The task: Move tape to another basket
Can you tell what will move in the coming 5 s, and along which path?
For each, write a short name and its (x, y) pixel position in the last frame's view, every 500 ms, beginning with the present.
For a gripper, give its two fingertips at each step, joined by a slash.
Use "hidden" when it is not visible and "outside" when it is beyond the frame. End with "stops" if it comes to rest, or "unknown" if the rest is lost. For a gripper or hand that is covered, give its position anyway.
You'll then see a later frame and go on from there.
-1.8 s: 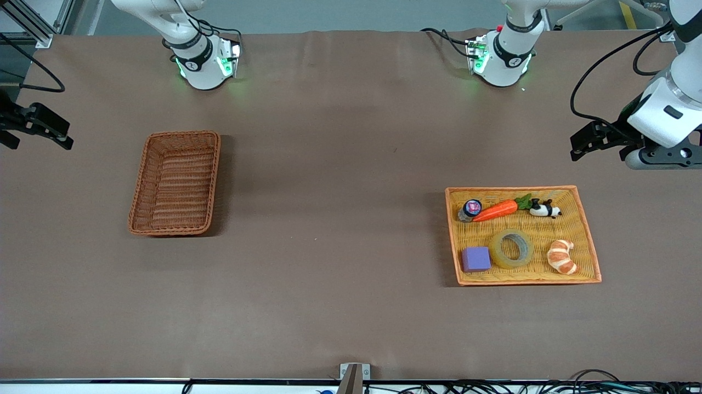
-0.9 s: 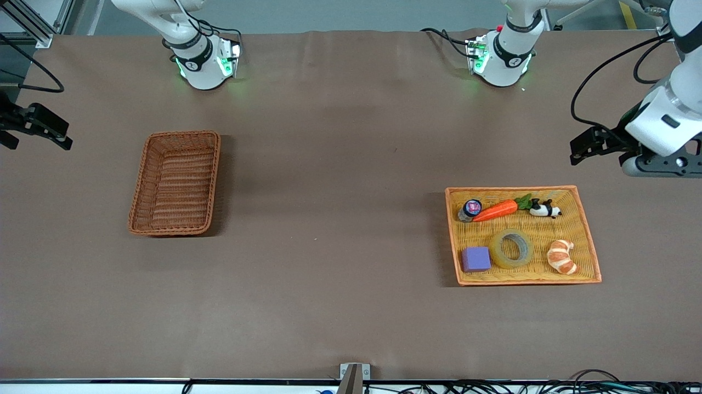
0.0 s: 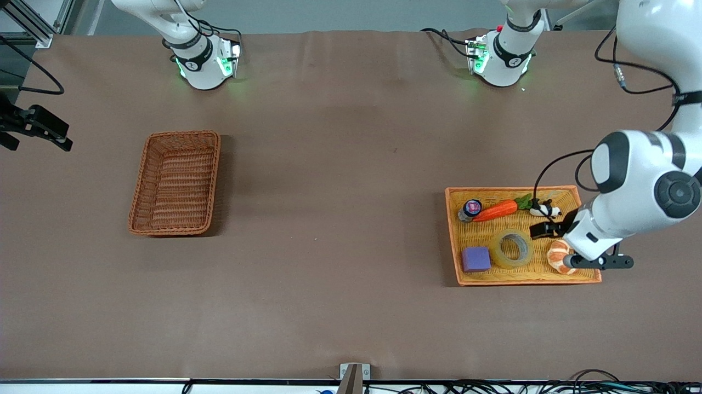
yellowish tape roll: (510, 248) (510, 248) (510, 248) (510, 248) (522, 243) (500, 222) (398, 201) (323, 196) (308, 200) (302, 205) (301, 207)
robot's left gripper: (534, 236)/(568, 236) (523, 250)/(553, 249) (513, 248)/(541, 247) (511, 247)/(530, 246) (527, 246)/(534, 246) (520, 224)/(528, 226) (408, 208)/(416, 210) (329, 198)/(336, 200) (310, 202)/(317, 204) (305, 204)/(321, 209) (326, 202)/(358, 210)
robot's right gripper: (18, 146)/(68, 147) (18, 146)/(68, 147) (18, 146)/(68, 147) (18, 147)/(68, 148) (18, 147)/(68, 148) (18, 147)/(68, 148) outside/(49, 147) (60, 186)/(105, 184) (146, 218)/(183, 212) (207, 219)/(240, 213) (243, 215)/(274, 211)

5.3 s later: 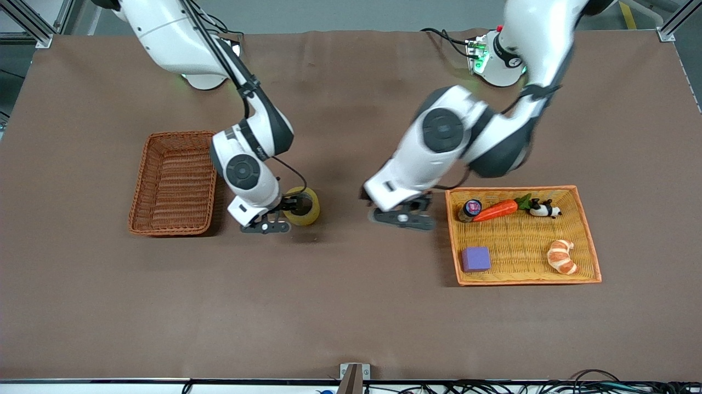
yellowish tape roll: (301, 207) (301, 207) (298, 208) (257, 208) (194, 202) (153, 193) (169, 186) (177, 183) stops
robot's left gripper: (368, 203)/(403, 209) (463, 197)/(502, 204) (537, 182)/(581, 189) (566, 171)/(607, 175) (563, 169)/(604, 172) (564, 172)/(606, 174) (566, 172)/(608, 174) (572, 155)/(615, 156) stops
robot's right gripper: (263, 210)/(292, 210) (274, 202)/(301, 204) (283, 206)/(290, 207) (253, 209)/(260, 210) (158, 206)/(165, 205) (137, 198)/(143, 197) (156, 189)/(162, 188) (160, 183)/(168, 182) (132, 197)/(161, 192) (93, 209)/(131, 206) (28, 182)/(77, 180)

